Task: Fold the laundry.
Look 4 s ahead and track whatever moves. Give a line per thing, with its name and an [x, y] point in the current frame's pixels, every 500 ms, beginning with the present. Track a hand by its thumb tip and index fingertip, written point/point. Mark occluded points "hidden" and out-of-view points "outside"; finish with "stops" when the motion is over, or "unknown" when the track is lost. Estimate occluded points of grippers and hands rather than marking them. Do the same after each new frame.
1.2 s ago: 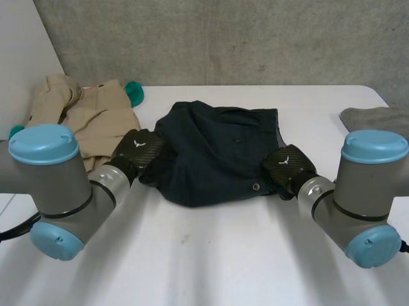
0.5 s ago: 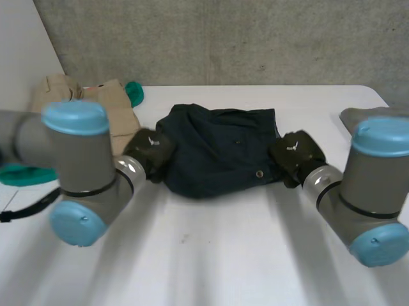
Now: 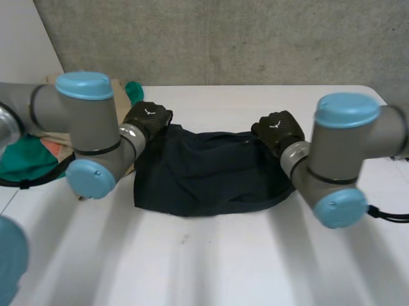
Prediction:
dark navy shorts: [214, 172] [214, 172] [206, 140] [196, 102] [206, 119] [227, 177] [228, 178] [232, 183] [237, 188]
left black-gloved robot hand: [160, 138]/[170, 119] [130, 170]/[148, 124] [124, 117]/[138, 83] [120, 75]/[130, 51] outside [135, 107]/[136, 43] [147, 264]/[170, 205] [153, 275]/[177, 217] [159, 286]/[183, 230]
right black-gloved robot hand: [267, 151]/[254, 131] [297, 165]/[273, 118] [302, 132]/[283, 95] [305, 105]/[291, 76] outside [294, 124]/[289, 64] [316, 240]/[291, 192] [317, 223]/[295, 184] [317, 205]/[298, 177]

